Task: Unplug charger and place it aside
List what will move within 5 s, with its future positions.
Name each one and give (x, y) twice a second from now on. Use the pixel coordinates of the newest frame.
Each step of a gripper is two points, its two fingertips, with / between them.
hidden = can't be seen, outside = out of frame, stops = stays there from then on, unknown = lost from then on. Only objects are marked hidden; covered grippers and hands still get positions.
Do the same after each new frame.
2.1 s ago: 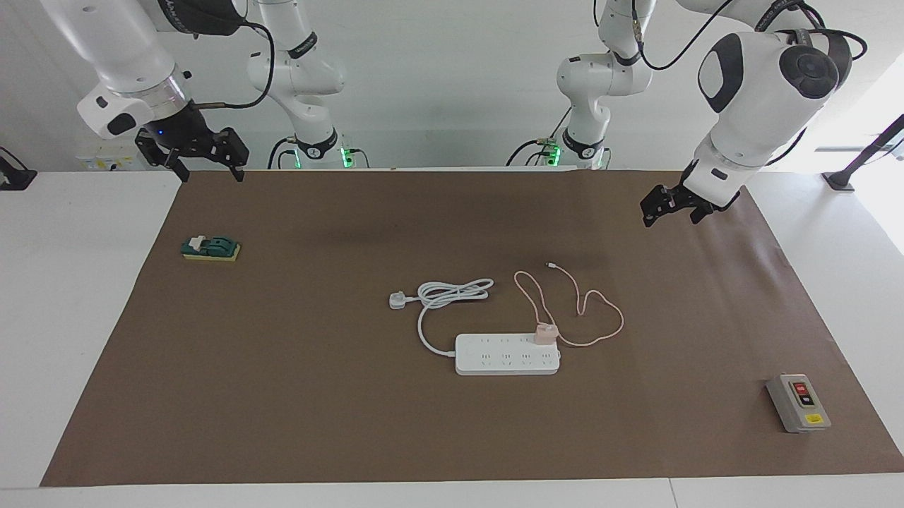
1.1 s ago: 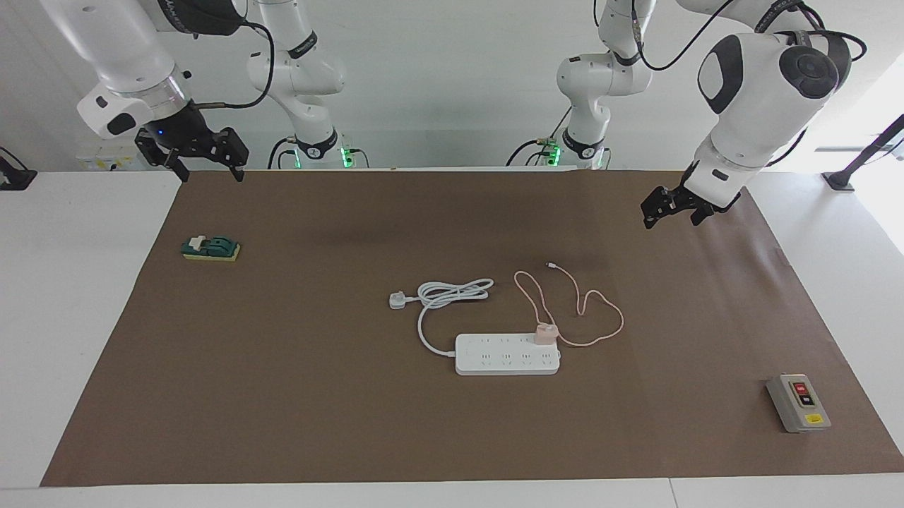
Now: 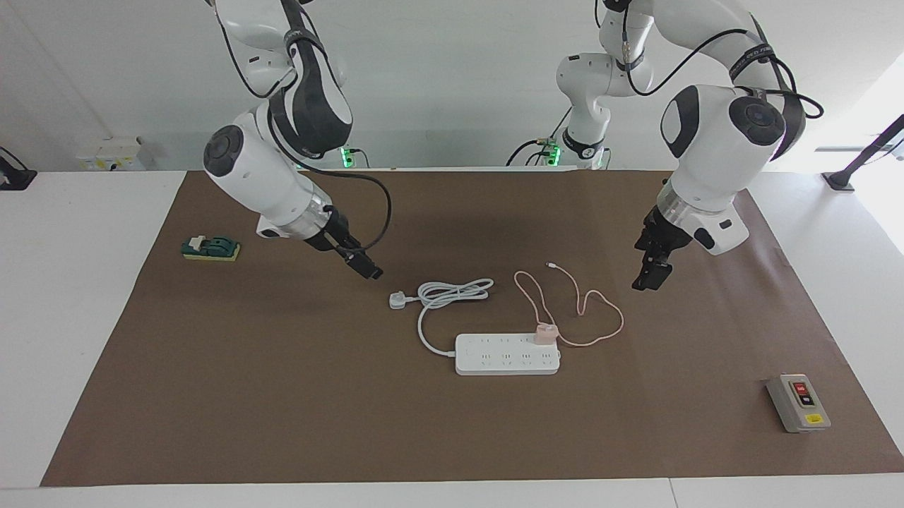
pink charger with cable: (545, 334) (545, 334) (545, 334) (545, 334) (545, 334) (545, 334) (545, 334) (545, 334) (557, 328) (577, 312) (607, 287)
robot's left gripper: (641, 285)/(643, 249) (599, 313)/(590, 274) (556, 327)/(546, 290) (552, 340)/(543, 303) (552, 344)/(544, 307) (553, 346)/(545, 311) (554, 341)/(551, 328) (554, 341)/(551, 329) (569, 337)/(565, 324) (577, 318)/(581, 306) (612, 280)/(622, 273)
robot's right gripper: (355, 248)/(376, 274) (425, 280)/(432, 316) (448, 304)/(453, 343) (466, 329)/(473, 368) (472, 332)/(478, 371) (477, 334)/(483, 373) (475, 333)/(481, 372) (468, 334)/(474, 373) (467, 335)/(473, 374) (475, 334)/(482, 373) (478, 334)/(485, 373)

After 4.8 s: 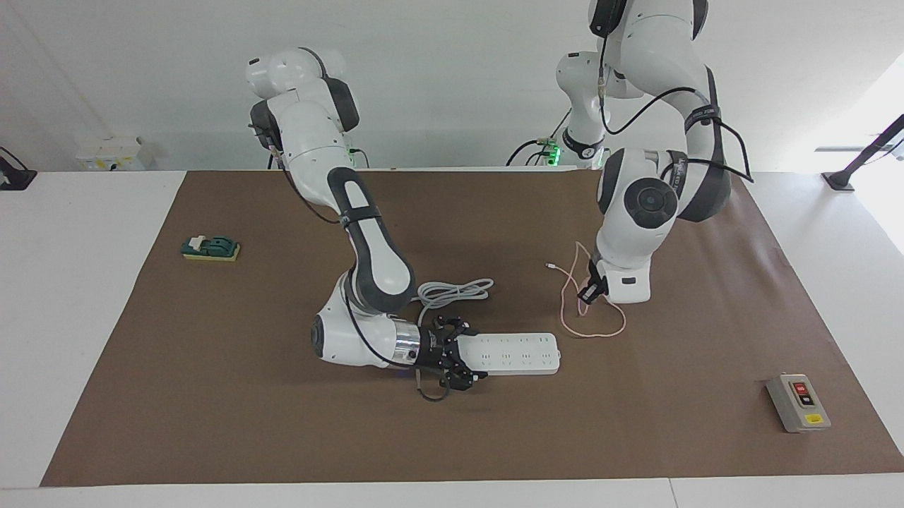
pink charger with cable: (585, 302) (632, 270) (638, 274) (642, 278) (648, 278) stops
robot's left gripper: (591, 299)/(599, 289) (628, 273)/(639, 268) (638, 275)/(654, 271) (654, 283)/(691, 278) (672, 276)/(712, 269) (696, 236)/(736, 224) (681, 230)/(721, 219) (674, 223)/(715, 213) (661, 218)/(704, 213) (660, 207)/(704, 203) (663, 206)/(707, 202)
robot's right gripper: (476, 335)/(483, 373) (477, 335)/(485, 373) (439, 320)/(449, 360) (388, 296)/(406, 331) (299, 274)/(331, 296) (214, 263)/(258, 268) (177, 234)/(229, 232) (170, 205)/(223, 204) (169, 202)/(220, 204) (173, 196)/(225, 197) (174, 196)/(226, 196)

